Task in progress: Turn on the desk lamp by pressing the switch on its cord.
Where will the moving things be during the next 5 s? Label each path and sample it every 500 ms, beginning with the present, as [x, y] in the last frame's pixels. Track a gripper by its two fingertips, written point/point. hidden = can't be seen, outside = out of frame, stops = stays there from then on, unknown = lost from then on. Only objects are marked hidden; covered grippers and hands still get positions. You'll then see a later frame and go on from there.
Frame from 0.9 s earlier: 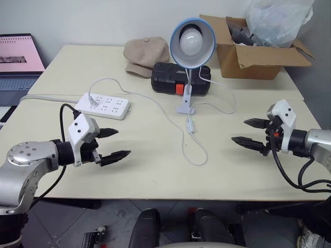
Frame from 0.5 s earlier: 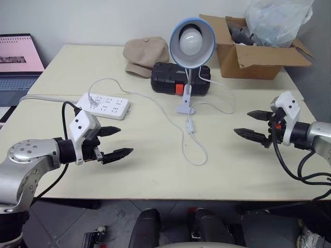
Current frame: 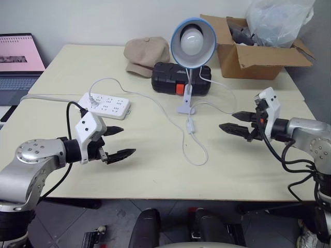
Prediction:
white inline cord switch: [190, 126] [190, 126] [190, 126] [190, 126] [189, 126] [190, 124] [190, 117] [191, 111] [191, 115] stops
left gripper: [124, 129]/[136, 149] [138, 130]/[147, 152] [143, 134]/[152, 156] [143, 133]/[152, 156] [142, 134]/[151, 156] [145, 132]/[154, 153] [164, 122]/[172, 139] [182, 114]/[188, 127] [190, 112]/[198, 121] [191, 112]/[198, 120] [195, 118]/[200, 122]
right gripper: [231, 115]/[219, 126] [199, 118]/[194, 119] [185, 119]/[181, 119] [181, 122]/[177, 121] [183, 121]/[179, 120] [184, 117]/[182, 116] [184, 107]/[183, 106] [184, 99]/[183, 97] [183, 102]/[182, 100] stops

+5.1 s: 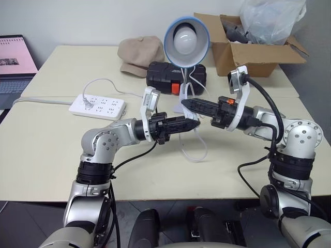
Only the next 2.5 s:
white inline cord switch: [190, 115] [190, 114] [189, 116] [195, 123] [190, 129] [183, 131]
left gripper: [195, 119]/[200, 122] [196, 119]/[201, 121] [192, 117]/[199, 126] [162, 137]/[167, 160] [155, 124]/[164, 147] [146, 112]/[158, 133]
right gripper: [183, 103]/[181, 101] [182, 101]/[180, 100] [182, 105]/[180, 103] [189, 113]/[188, 112] [199, 112]/[192, 113] [209, 105]/[194, 108]

